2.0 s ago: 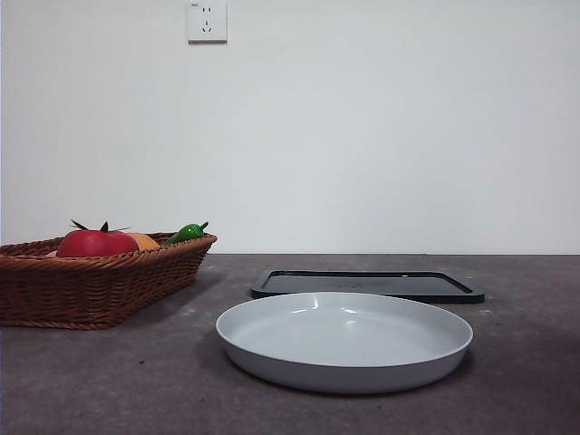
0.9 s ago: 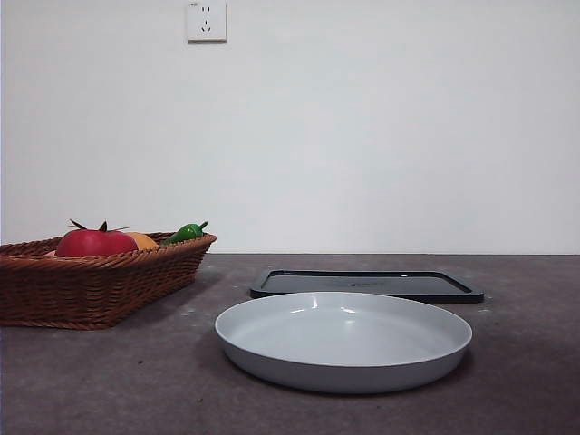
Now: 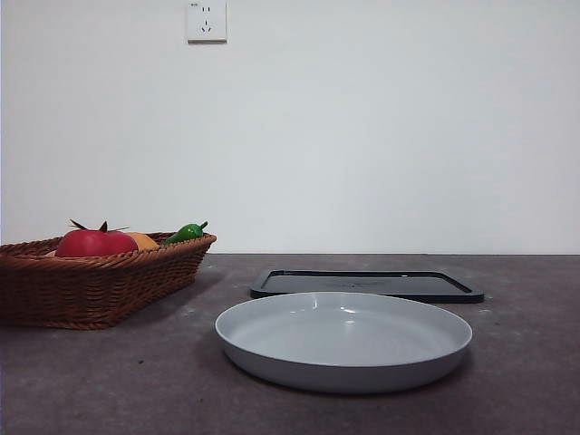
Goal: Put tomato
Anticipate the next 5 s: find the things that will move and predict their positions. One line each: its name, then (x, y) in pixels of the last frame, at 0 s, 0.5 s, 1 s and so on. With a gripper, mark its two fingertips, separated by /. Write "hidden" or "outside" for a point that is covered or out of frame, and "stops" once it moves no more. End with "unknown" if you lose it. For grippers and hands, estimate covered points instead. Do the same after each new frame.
red tomato: (97, 266) (97, 266) (97, 266) (97, 266) (97, 266) (90, 266) (91, 267) (157, 145) (293, 234) (330, 289) (329, 297)
left gripper: outside outside outside outside (70, 220)/(125, 208) (72, 244)/(128, 238) (71, 252)/(130, 247) (131, 131)/(191, 120) (269, 213)/(333, 208) (306, 266)/(372, 266) (308, 246)/(375, 238)
right gripper: outside (533, 0)/(541, 2) outside (494, 0)/(549, 33) stops

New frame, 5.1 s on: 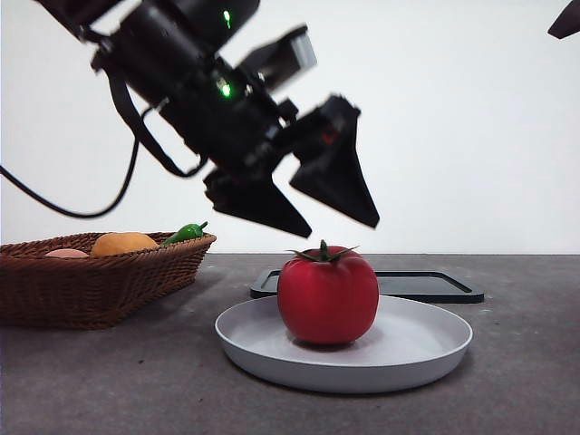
red tomato: (328, 296) (328, 296) (328, 296) (328, 296) (328, 296) (328, 296) (328, 296) (328, 296) (331, 294) (340, 228) (349, 174)
left gripper: (308, 235)/(376, 224) (211, 74)/(271, 37) (35, 45)/(71, 0) (11, 42)/(50, 0) stops
right gripper: (497, 0)/(552, 35) (497, 0)/(552, 35) (497, 0)/(552, 35) (487, 0)/(542, 42) (429, 25)/(483, 84) (343, 122)/(402, 162) (294, 204)/(366, 221) (283, 260)/(362, 260) (290, 295)/(370, 279) (308, 230)/(376, 219) (321, 175)/(379, 173)

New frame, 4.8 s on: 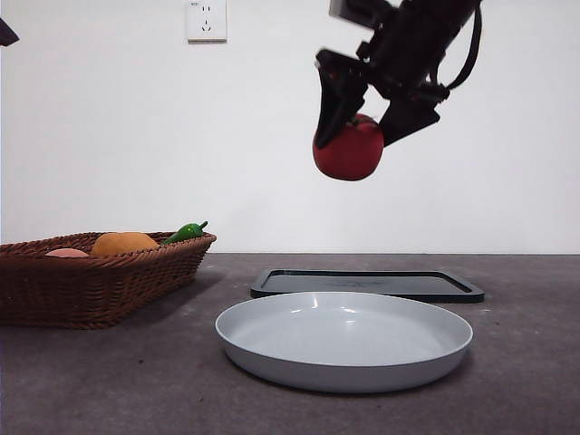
red tomato: (348, 148) (350, 207) (354, 249) (358, 257) stops
right gripper: (320, 147)/(380, 147) (323, 208)/(379, 205) (328, 252)/(382, 247) (332, 259)/(386, 255) (329, 256)/(385, 255) (337, 201)/(396, 206) (356, 106)/(420, 128) outside (489, 0)/(547, 71) (463, 4)/(522, 90) (465, 22)/(506, 83)

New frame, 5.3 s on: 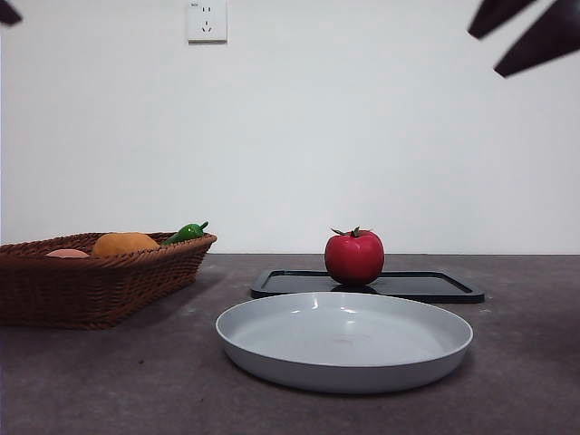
right gripper: (473, 34)/(499, 73) (482, 49)/(489, 59) (482, 49)/(489, 59) (482, 49)/(489, 59) (482, 49)/(489, 59) (482, 49)/(489, 59) (482, 49)/(489, 59) (482, 49)/(489, 59) (482, 49)/(489, 59) (494, 43)/(502, 53) (554, 12)/(560, 22)

